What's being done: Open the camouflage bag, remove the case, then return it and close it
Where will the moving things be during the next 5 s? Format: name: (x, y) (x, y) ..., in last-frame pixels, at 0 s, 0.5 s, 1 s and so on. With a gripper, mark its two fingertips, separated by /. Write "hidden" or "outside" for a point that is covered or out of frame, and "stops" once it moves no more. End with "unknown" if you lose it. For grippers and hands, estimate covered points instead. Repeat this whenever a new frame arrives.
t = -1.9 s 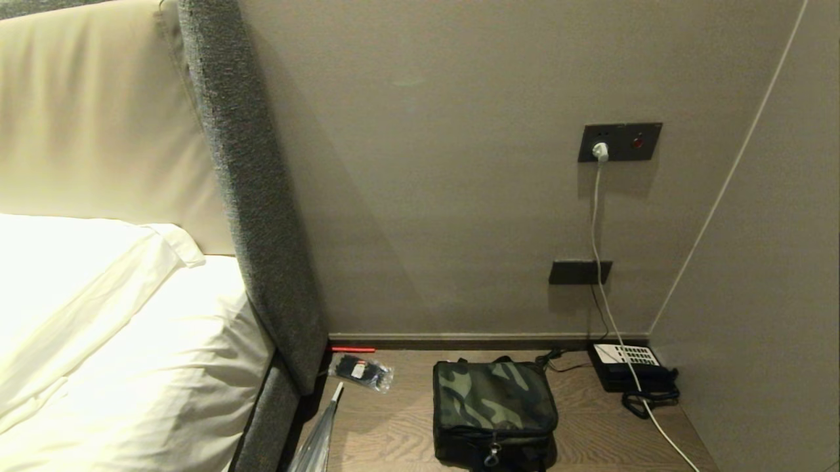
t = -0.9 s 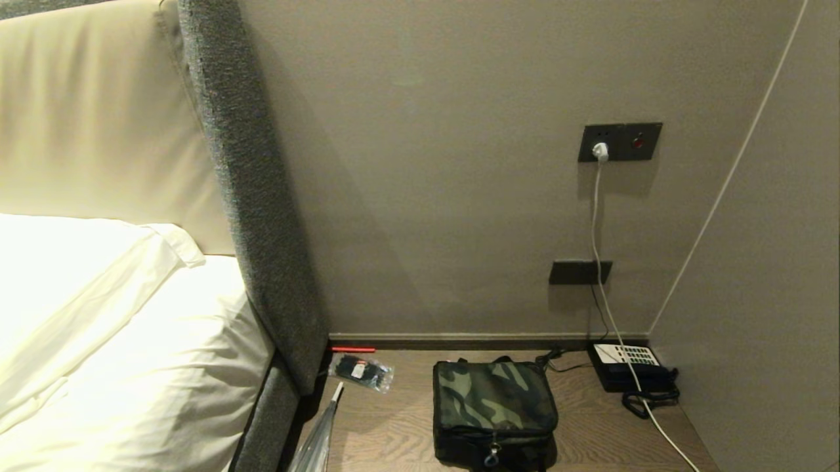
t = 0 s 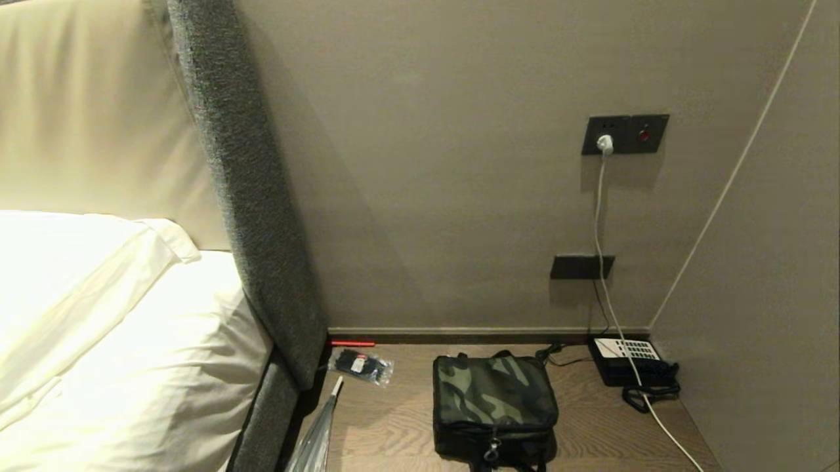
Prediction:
camouflage bag: (495, 406) (495, 389) (496, 370) (499, 352) (502, 334) (505, 317) (509, 301) (513, 287) (517, 278) stops
robot's right gripper: outside outside outside outside outside outside outside outside outside outside (833, 397)/(835, 396)

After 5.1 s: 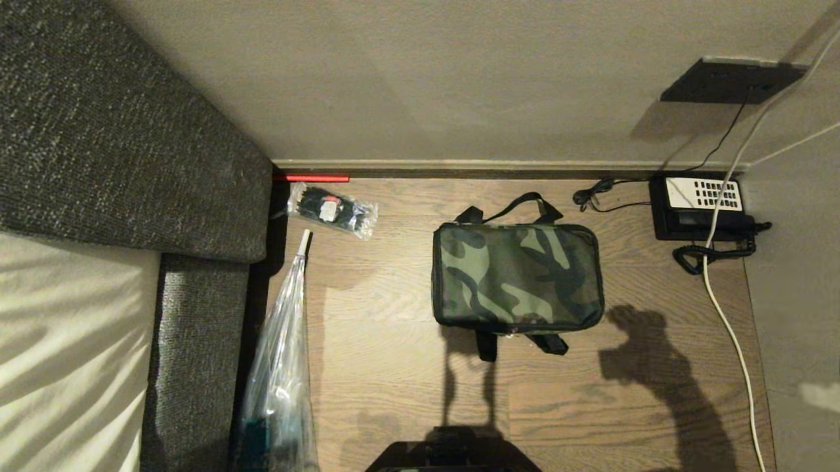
robot's right gripper: (789, 381)/(791, 380) (569, 333)/(571, 333) (500, 352)/(516, 347) (493, 358)/(531, 345) (488, 353)/(534, 342) (481, 348)/(529, 342) (473, 333)/(522, 329) (486, 329)/(514, 327) (503, 335)/(505, 335) (520, 344)/(522, 343) (537, 337)/(539, 337)

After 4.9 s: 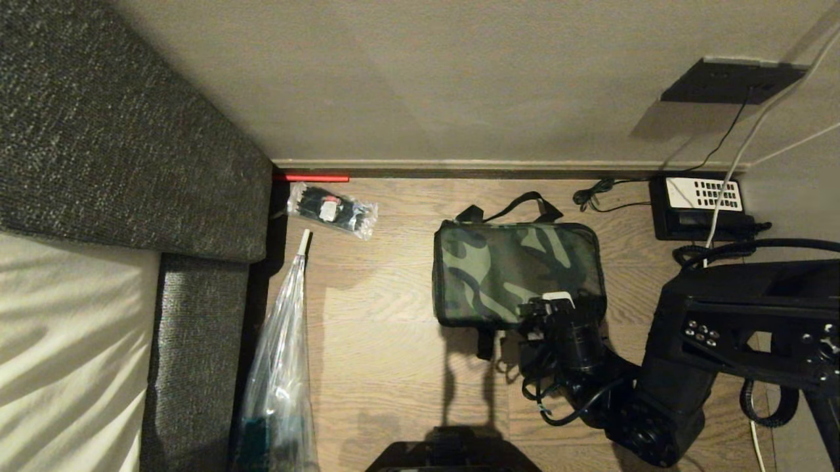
robot's right gripper: (534, 338)/(536, 338) (558, 338)/(560, 338) (575, 345)/(577, 345) (587, 339)/(589, 339) (602, 331)/(604, 331) (609, 330)/(611, 330) (613, 323)/(615, 323) (614, 316)/(615, 316) (617, 316)/(619, 316) stops

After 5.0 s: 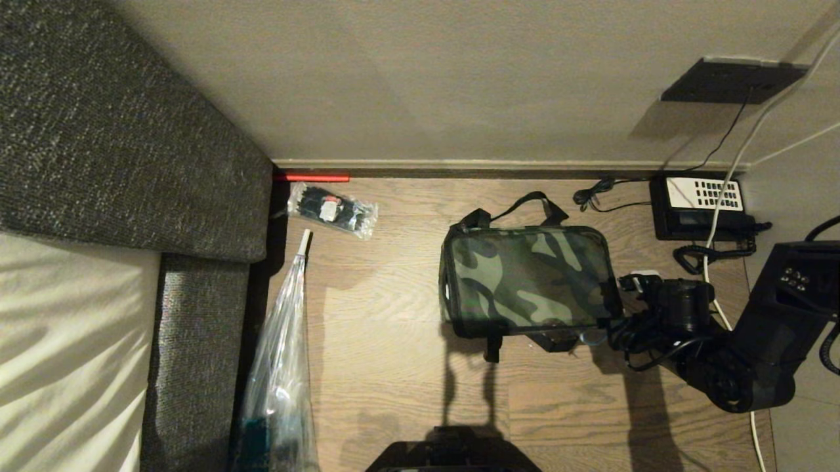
robot's right gripper: (621, 320)/(623, 320) (602, 311)/(604, 311) (589, 317)/(616, 315) (595, 321)/(636, 317) (609, 323)/(650, 323) (626, 273)/(664, 308) (612, 305)/(649, 354) (603, 302)/(637, 350) (620, 286)/(661, 331) (609, 281)/(656, 314) (618, 299)/(665, 339)

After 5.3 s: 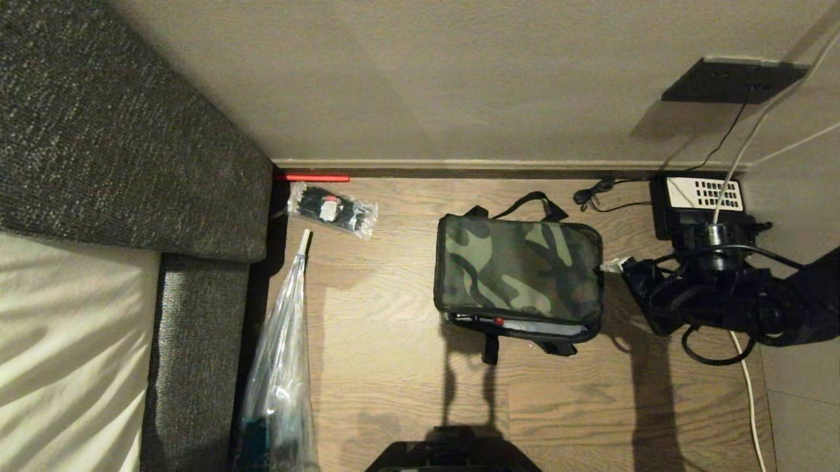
robot's right gripper: (602, 270)/(632, 318) (608, 269)/(629, 320) (607, 278)/(621, 331) (602, 276)/(614, 327) (590, 278)/(603, 329) (590, 280)/(604, 331) (591, 279)/(605, 330) (599, 282)/(613, 333) (613, 283)/(625, 336) stops

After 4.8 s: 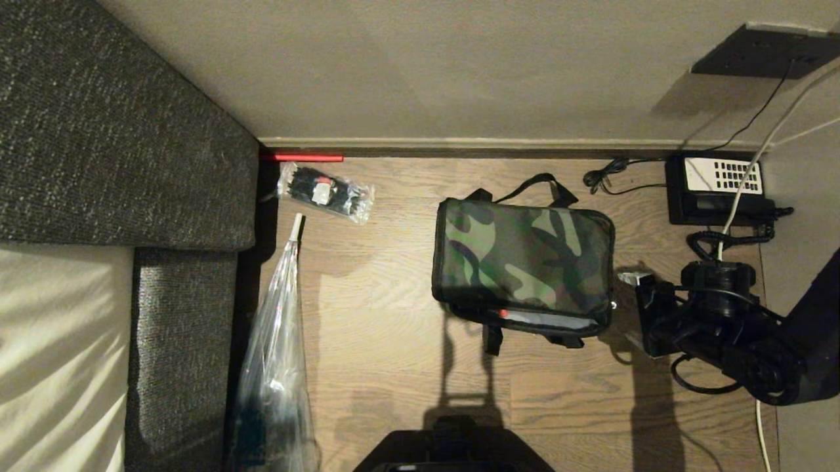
robot's right gripper: (617, 280)/(628, 333) (614, 274)/(624, 326) (613, 272)/(619, 324) (610, 265)/(614, 316) (604, 275)/(607, 308) (605, 294)/(606, 296) (615, 292)/(615, 293) (618, 288)/(619, 289) (612, 276)/(617, 305) (616, 272)/(616, 316) (605, 263)/(605, 312)

